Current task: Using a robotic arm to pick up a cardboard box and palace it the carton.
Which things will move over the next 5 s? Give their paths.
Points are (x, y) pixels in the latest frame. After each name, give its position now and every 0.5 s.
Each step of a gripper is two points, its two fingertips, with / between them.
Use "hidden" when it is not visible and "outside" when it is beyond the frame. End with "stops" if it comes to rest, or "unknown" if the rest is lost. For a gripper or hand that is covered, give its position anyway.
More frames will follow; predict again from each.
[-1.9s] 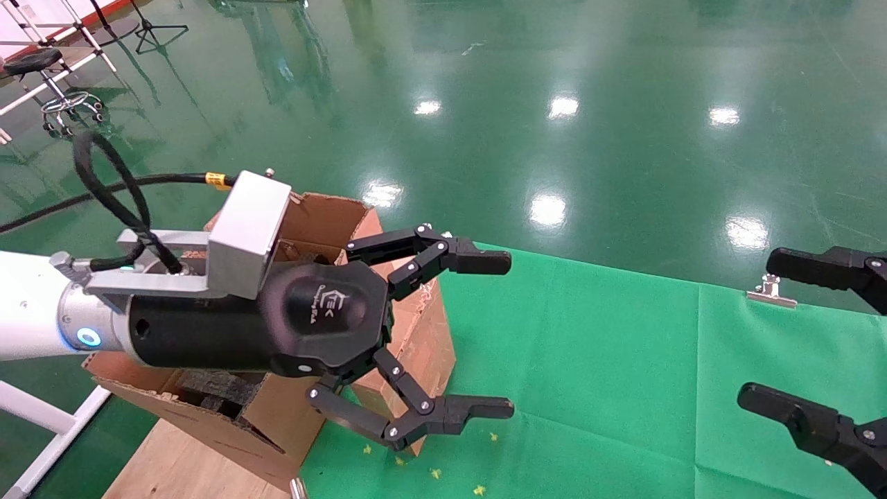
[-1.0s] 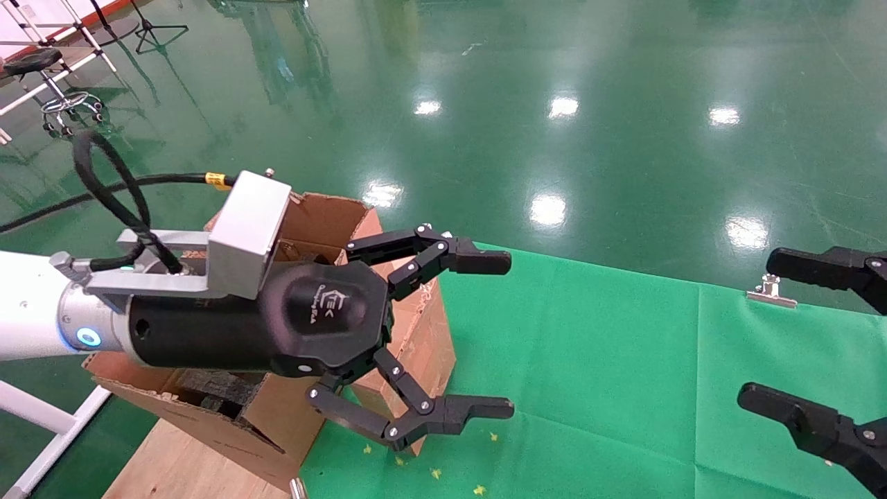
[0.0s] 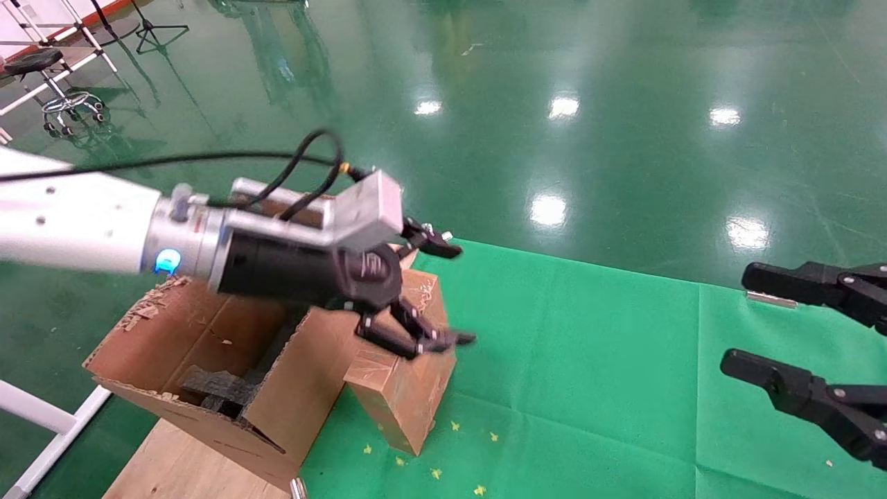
small brown cardboard box: (402, 360) (402, 360) (402, 360) (402, 360) (402, 360) (402, 360) (402, 361) (400, 272) (278, 173) (191, 216) (194, 282)
left gripper: (460, 252)/(474, 338) (430, 273)/(442, 293) (416, 301)/(427, 310) (428, 307)/(440, 317) (436, 304)/(447, 313) (440, 301)/(449, 310) (439, 300)/(441, 309) (420, 215)/(424, 223) (288, 117)/(287, 127) (201, 162)/(194, 172) (204, 231)/(197, 240)
right gripper: (743, 276)/(722, 362) (731, 297)/(722, 332) (730, 305)/(725, 320) (730, 306)/(726, 319) (730, 302)/(724, 323) (733, 291)/(722, 338) (748, 272)/(726, 369) (763, 263)/(735, 390) stops

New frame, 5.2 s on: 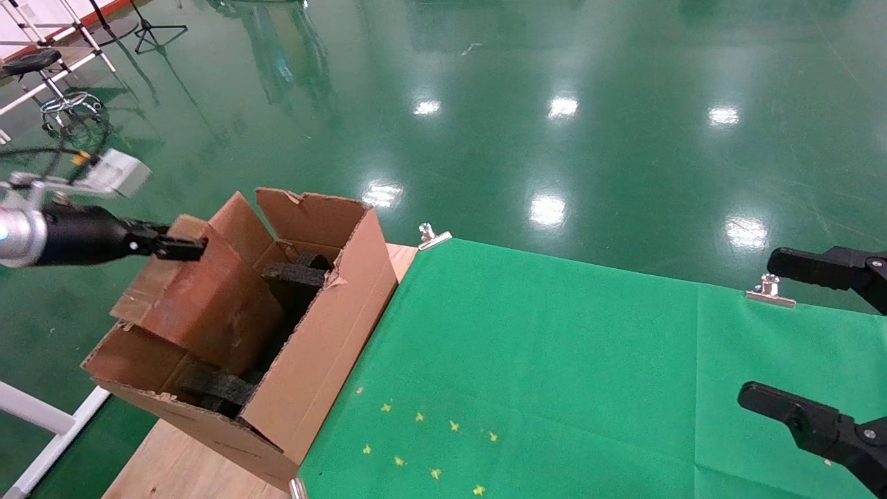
small brown cardboard box: (198, 294) (207, 319) (222, 323) (237, 327) (261, 347) (261, 347) (261, 347) (261, 347) (261, 347) (261, 347) hidden
left gripper: (206, 243)/(201, 252) (219, 282)/(220, 290) (223, 292)/(226, 300) (226, 300)/(230, 309) (214, 282)/(239, 294) (210, 190)/(255, 215) (209, 191)/(256, 215) (275, 168)/(317, 201) (352, 177)/(386, 231) (429, 189)/(454, 264) (464, 219)/(480, 324)

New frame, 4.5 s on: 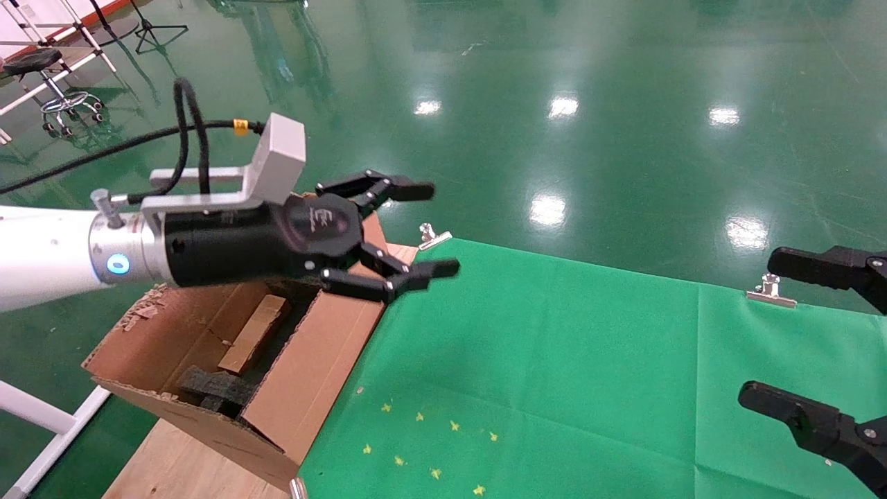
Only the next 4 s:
left gripper: (434, 190)/(459, 266) (466, 221)/(482, 328) (499, 252)/(505, 390) (510, 263)/(513, 411) stops

